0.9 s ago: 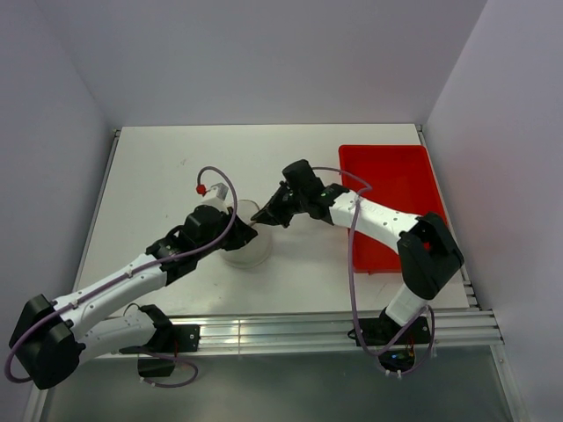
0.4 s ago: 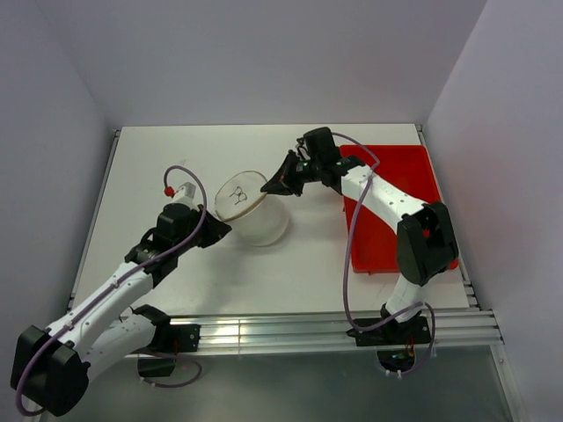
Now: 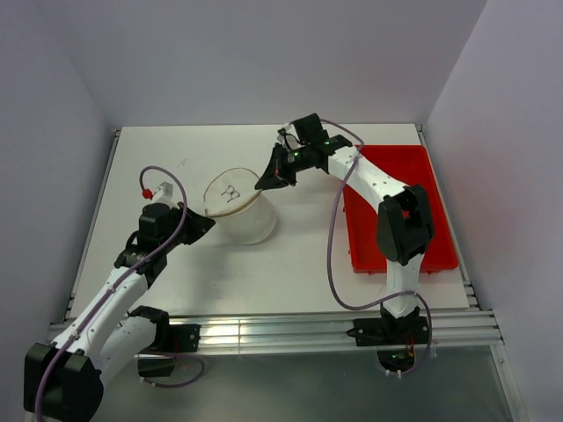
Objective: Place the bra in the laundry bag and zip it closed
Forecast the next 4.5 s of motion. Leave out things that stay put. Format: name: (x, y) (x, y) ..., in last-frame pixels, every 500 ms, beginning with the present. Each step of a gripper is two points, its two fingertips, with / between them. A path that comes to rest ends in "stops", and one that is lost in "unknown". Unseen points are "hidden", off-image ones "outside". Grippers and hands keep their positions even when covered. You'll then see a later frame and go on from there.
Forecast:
white mesh laundry bag: (240, 207) (222, 216) (231, 232) (237, 232) (238, 231) (239, 230) (243, 224) stops
robot's left gripper: (212, 222)/(212, 221) (209, 219)/(209, 219) (249, 234)/(249, 234) (253, 233)/(253, 233) (250, 237)/(250, 237) (241, 237)/(241, 237) (231, 240)/(239, 237) (221, 231)/(235, 226) (216, 211)/(232, 207) (200, 211)/(227, 208)
robot's right gripper: (257, 188)/(257, 188) (257, 167)/(264, 170) (263, 201)/(276, 208) (243, 219)/(256, 227) (244, 224)/(244, 224) (245, 222)/(245, 222) (249, 214)/(249, 214) (244, 203)/(259, 213) (286, 185)/(310, 193) (328, 202)/(354, 207)

